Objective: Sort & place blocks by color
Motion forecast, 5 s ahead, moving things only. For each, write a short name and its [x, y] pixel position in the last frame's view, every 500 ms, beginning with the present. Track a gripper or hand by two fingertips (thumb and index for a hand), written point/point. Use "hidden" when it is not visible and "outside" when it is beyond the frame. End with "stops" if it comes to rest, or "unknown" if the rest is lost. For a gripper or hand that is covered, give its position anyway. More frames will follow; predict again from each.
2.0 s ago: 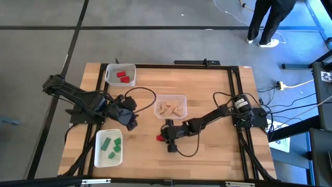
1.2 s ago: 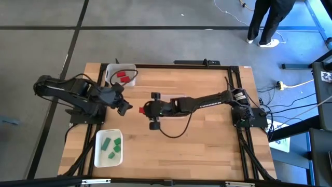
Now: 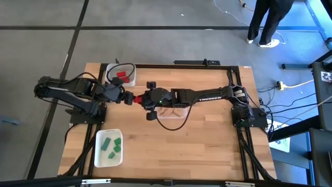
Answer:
red block: [137, 99] [138, 98] [139, 98] hidden hidden hidden [123, 74] [128, 76] hidden [130, 76] [130, 76]
bystander's hand: outside outside outside outside outside [305, 3]/[307, 6] [301, 14]/[301, 17] [315, 22]/[315, 25] [308, 25]/[308, 29] [298, 3]/[300, 5] [306, 6]/[308, 10]
robot's left gripper: [132, 96]/[136, 97] [134, 97]/[139, 99] [137, 96]/[142, 98] [138, 96]/[141, 97] [133, 91]/[135, 92] [123, 74]/[126, 75] [128, 72]/[131, 73] [128, 72]/[132, 73] [132, 72]/[132, 72] [125, 80]/[125, 80] [115, 88]/[115, 88]
robot's right gripper: [138, 102]/[138, 97] [137, 100]/[137, 95] [136, 101]/[136, 96] [136, 101]/[136, 96] [139, 100]/[139, 92] [154, 96]/[154, 88] [160, 92]/[160, 85] [160, 91]/[160, 83] [165, 80]/[165, 79] [188, 75]/[188, 75] [215, 81]/[215, 81]

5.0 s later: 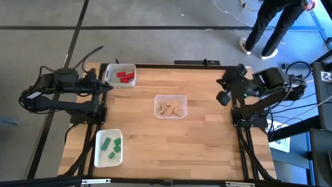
bystander's hand: [306, 6]/[308, 10] [285, 3]/[287, 5] outside outside outside outside outside outside outside outside outside
robot's left gripper: [115, 88]/[115, 88] [103, 89]/[103, 89] [108, 94]/[108, 94] [113, 100]/[113, 100] [122, 105]/[122, 105] [124, 106]/[124, 106] [131, 101]/[131, 101] stops
robot's right gripper: [215, 81]/[215, 81] [223, 91]/[223, 91] [222, 93]/[222, 93] [217, 102]/[217, 102] [221, 105]/[221, 105] [223, 105]/[223, 105] [223, 105]/[223, 105] [222, 106]/[222, 106] [213, 114]/[213, 114] [213, 118]/[213, 118] [214, 118]/[214, 118]

